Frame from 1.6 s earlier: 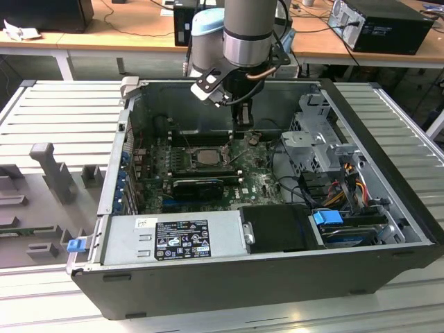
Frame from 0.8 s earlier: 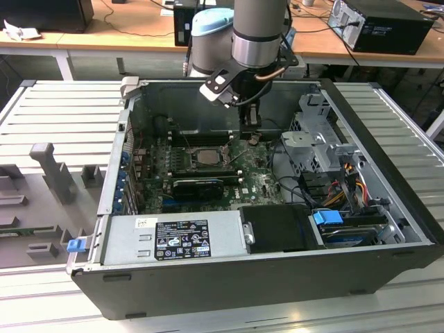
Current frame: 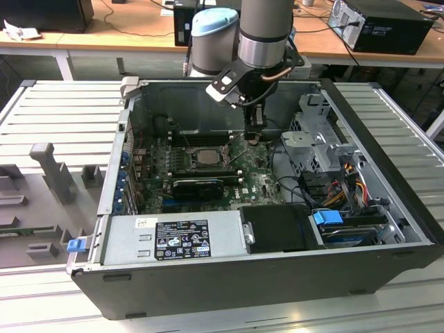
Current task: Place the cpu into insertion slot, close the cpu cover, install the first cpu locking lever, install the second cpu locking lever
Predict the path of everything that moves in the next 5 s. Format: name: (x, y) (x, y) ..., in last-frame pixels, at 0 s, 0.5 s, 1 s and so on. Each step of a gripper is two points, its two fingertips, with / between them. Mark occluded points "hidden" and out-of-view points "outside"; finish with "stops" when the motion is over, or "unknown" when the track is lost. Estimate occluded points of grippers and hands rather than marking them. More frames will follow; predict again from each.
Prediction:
metal cpu cover frame: (236, 149) (236, 149) (236, 149) (235, 149) (233, 148) (231, 147) (229, 147) (227, 146) (224, 145) (210, 156) (210, 157)
gripper: (250, 139)/(250, 139) (253, 140)/(253, 139) (255, 141)/(255, 140) (255, 142)/(255, 142) (252, 143)/(252, 143) (247, 143)/(247, 143) (243, 143)/(243, 143) (241, 143)/(241, 143) (234, 143)/(234, 143) (229, 144)/(229, 144) (224, 146)/(224, 146)

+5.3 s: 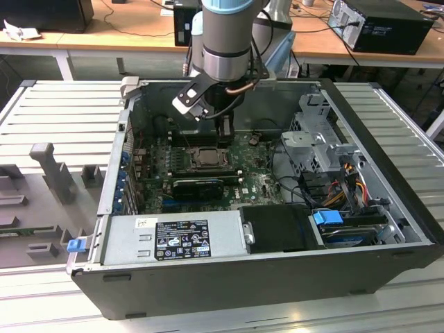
gripper: (222, 148)/(222, 148) (219, 150)/(219, 150) (215, 150)/(215, 150) (213, 151)/(213, 150) (212, 151)/(212, 150) (210, 151)/(210, 150) (210, 149)/(210, 148) (210, 146)/(210, 146) (211, 139)/(210, 139) (211, 132)/(211, 132) (211, 129)/(211, 129)

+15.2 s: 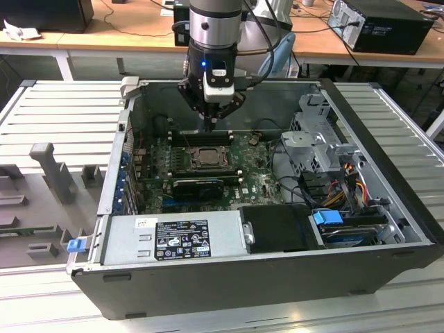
gripper: (209, 131)/(209, 131) (209, 131)/(209, 131) (209, 131)/(209, 131) (209, 131)/(208, 131) (209, 131)/(208, 131) (209, 132)/(208, 132) (204, 133)/(204, 133) (197, 134)/(196, 134) (192, 136)/(191, 136) (184, 137)/(184, 137) (175, 138)/(175, 138)

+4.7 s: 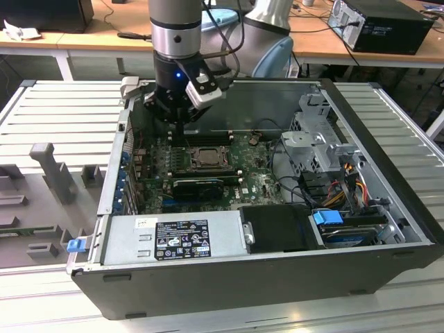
thin metal cpu locking lever: (185, 137) (185, 137) (185, 137) (185, 137) (185, 137) (187, 137) (190, 137) (193, 137) (196, 139) (199, 140) (203, 141)
gripper: (179, 138)/(179, 138) (175, 138)/(174, 138) (175, 135)/(174, 135) (175, 133)/(174, 133) (175, 131)/(175, 131) (179, 131)/(179, 131) (183, 131)/(183, 131) (194, 131)/(194, 131) (202, 130)/(201, 130) stops

